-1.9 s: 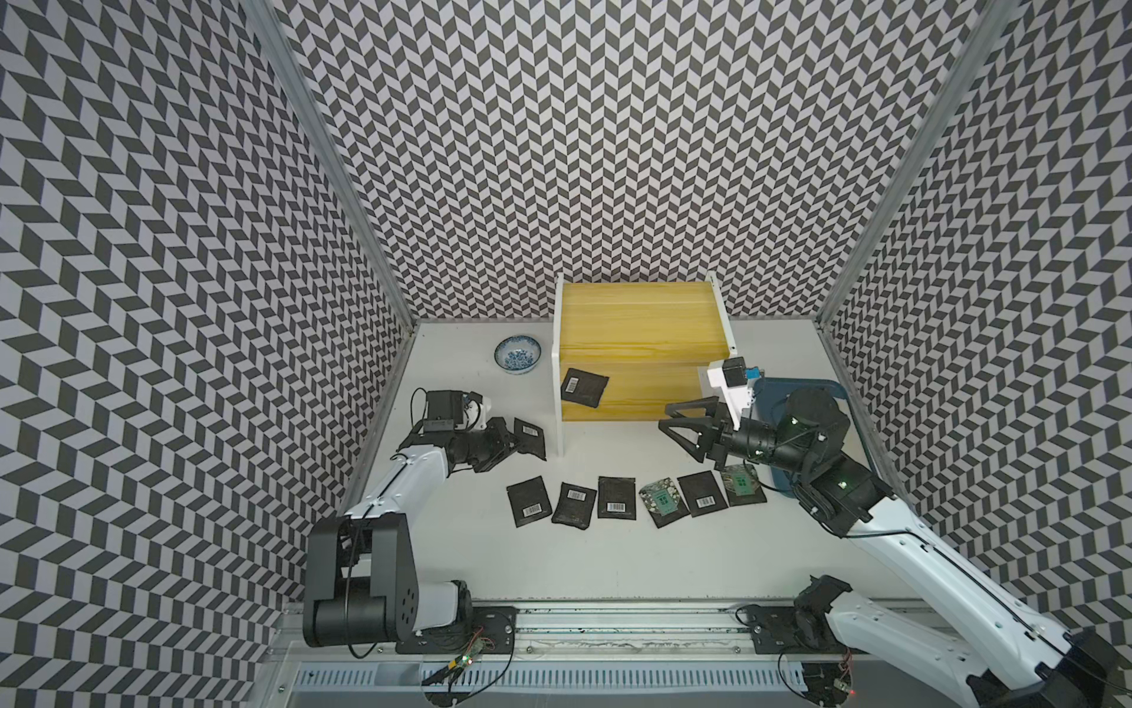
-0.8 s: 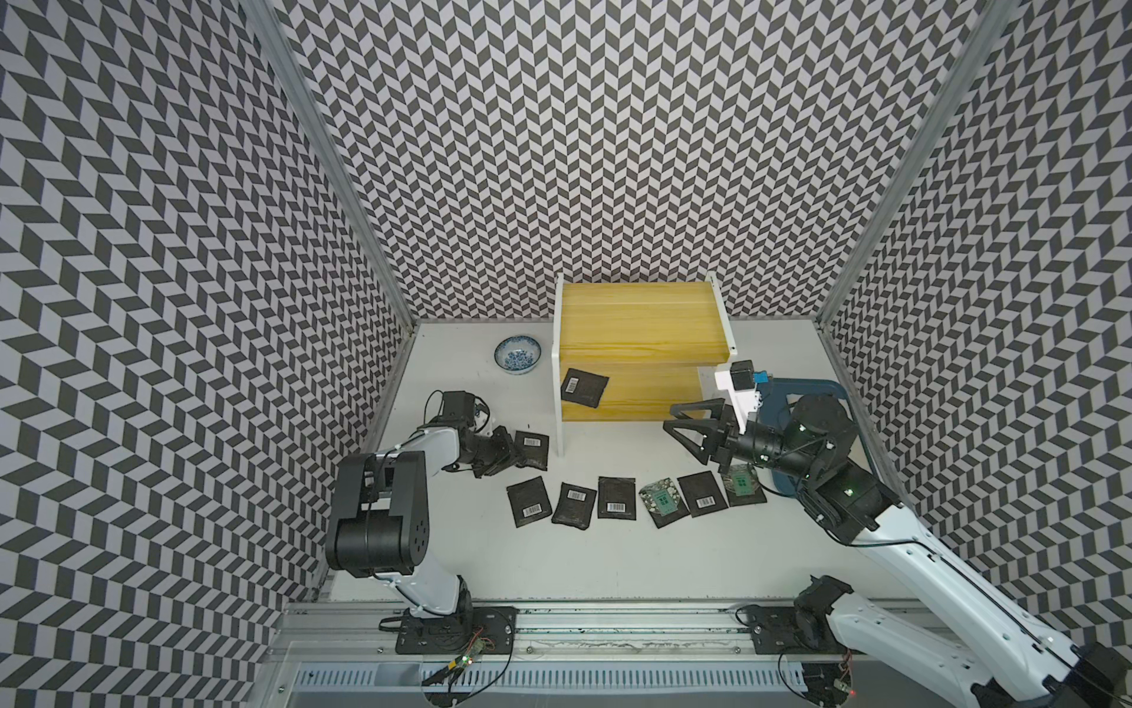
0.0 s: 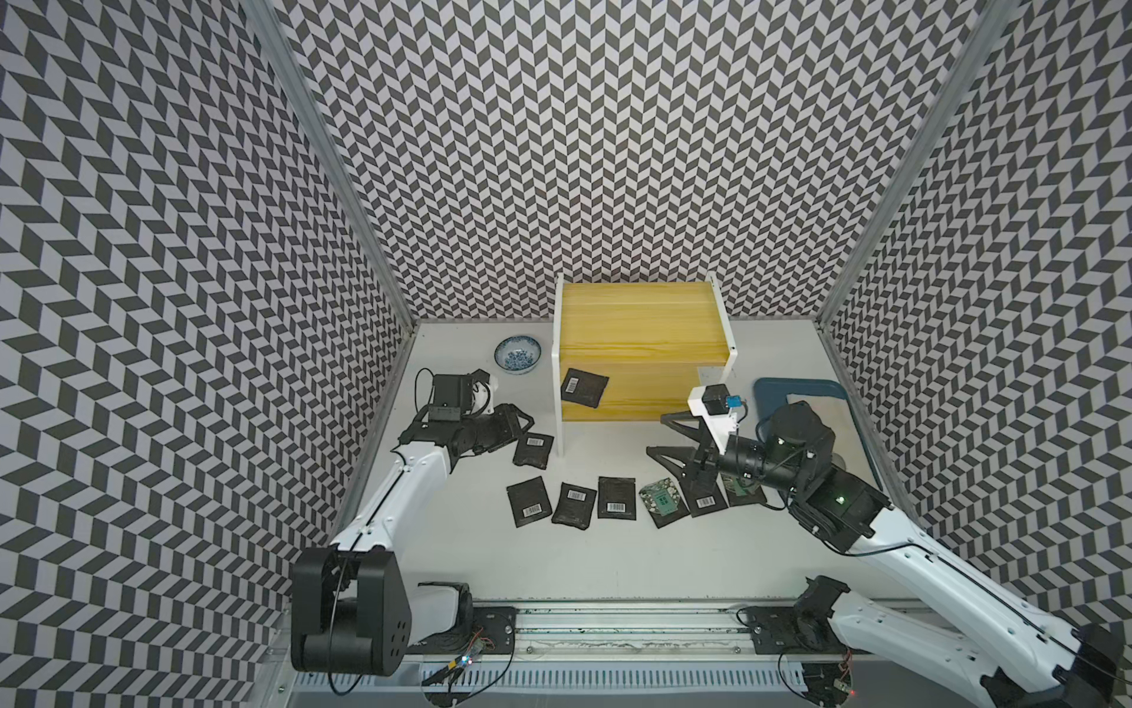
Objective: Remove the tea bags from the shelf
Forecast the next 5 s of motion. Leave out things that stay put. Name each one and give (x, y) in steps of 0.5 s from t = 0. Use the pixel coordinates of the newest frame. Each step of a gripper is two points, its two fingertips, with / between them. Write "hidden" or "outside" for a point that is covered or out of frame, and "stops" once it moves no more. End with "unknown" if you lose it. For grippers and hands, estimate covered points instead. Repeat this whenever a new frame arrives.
robot's right gripper: (647, 450)/(660, 421) (631, 464)/(647, 429) (623, 466)/(640, 431) (605, 459)/(621, 426) (590, 448)/(603, 415) (586, 422)/(598, 390) (581, 431)/(592, 392) (581, 428)/(590, 394) (582, 423)/(589, 400) (593, 423)/(598, 407) (602, 426)/(604, 420)

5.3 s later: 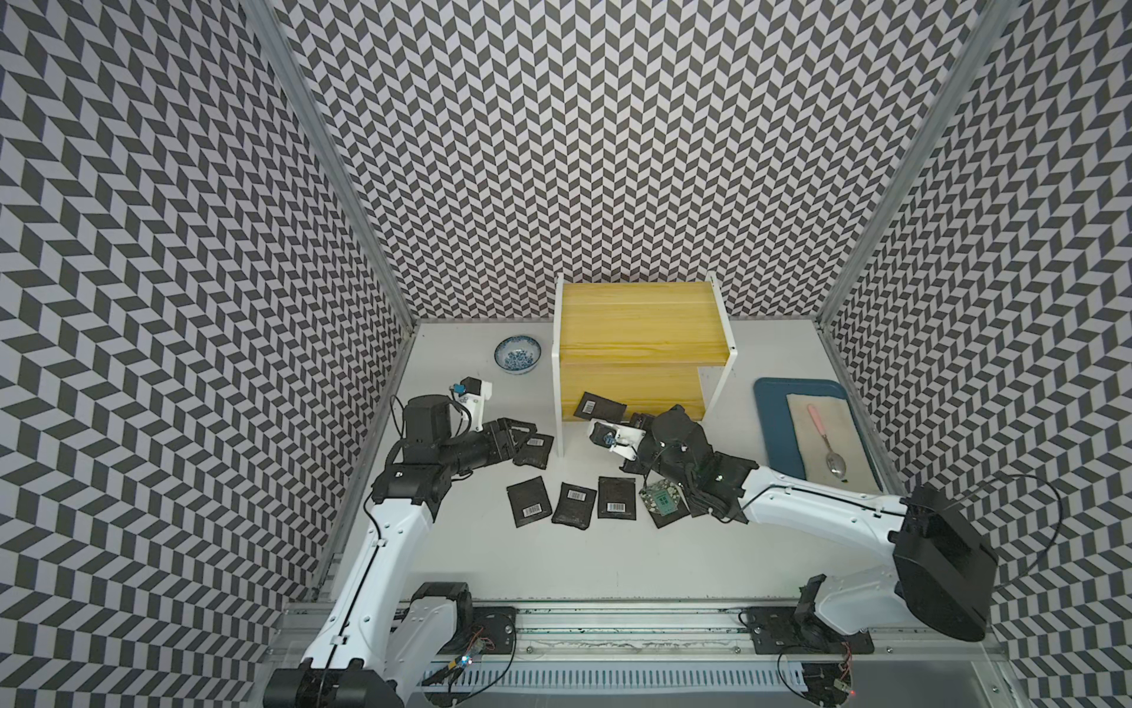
black tea bag with green label: (600, 409) (603, 414) (610, 430) (603, 437) (595, 460) (582, 457) (556, 448) (531, 441) (508, 442) (485, 442) (485, 445)
robot's left gripper: (521, 433)/(535, 428) (523, 427)/(540, 424) (538, 429)/(552, 433) (555, 432)/(564, 444) (571, 442)/(577, 457) (577, 448)/(578, 450) (560, 435)/(560, 435) (520, 437)/(520, 437) (487, 435)/(487, 435) (486, 440)/(486, 440) (478, 444)/(481, 442)
robot's right gripper: (607, 425)/(608, 422) (618, 428)/(619, 427) (627, 444)/(628, 444) (625, 443)/(626, 442) (618, 461)/(618, 459) (616, 455)/(616, 451) (631, 430)/(636, 413) (640, 419)/(646, 402) (647, 424)/(653, 407) stops

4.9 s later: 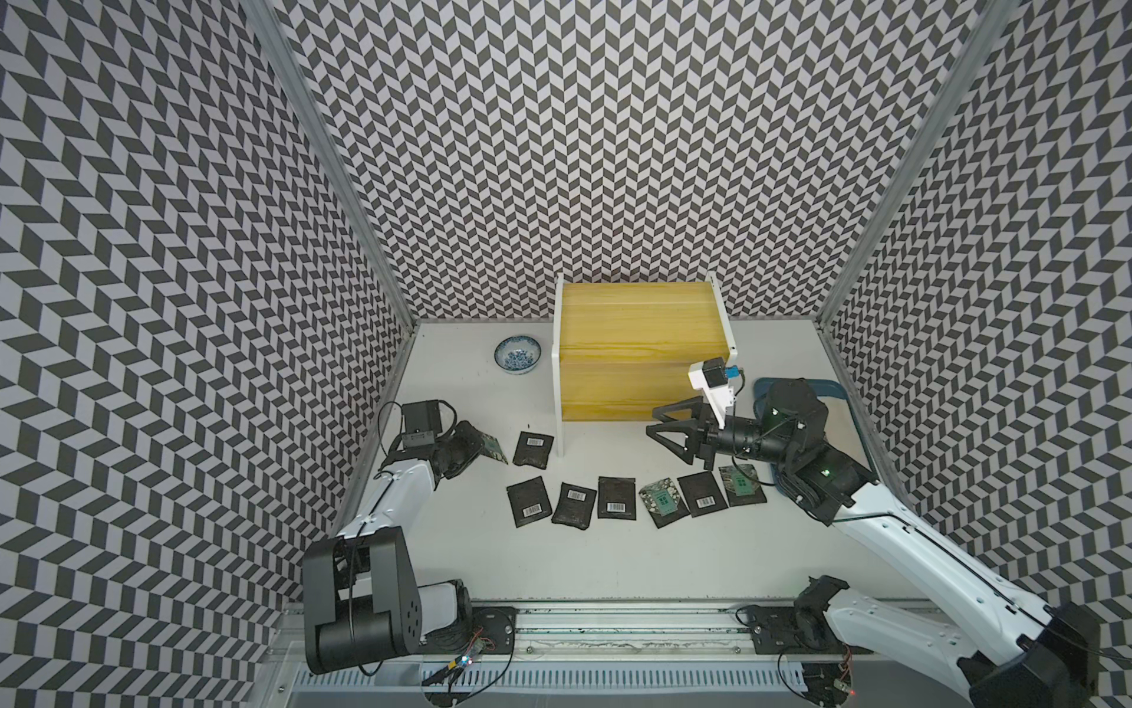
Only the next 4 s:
robot's left gripper: (481, 443)/(482, 441) (472, 450)/(478, 443) (463, 450)/(471, 441) (472, 429)/(489, 417) (460, 385)/(499, 367) (433, 377)/(476, 359) (427, 391)/(472, 378) (432, 404)/(475, 394) (448, 407)/(491, 402)
robot's right gripper: (647, 429)/(653, 413) (649, 428)/(654, 412) (649, 429)/(655, 413) (650, 424)/(661, 404) (685, 382)/(717, 367) (776, 339)/(820, 353) (787, 371)/(833, 390) (797, 391)/(844, 412) (777, 405)/(822, 420)

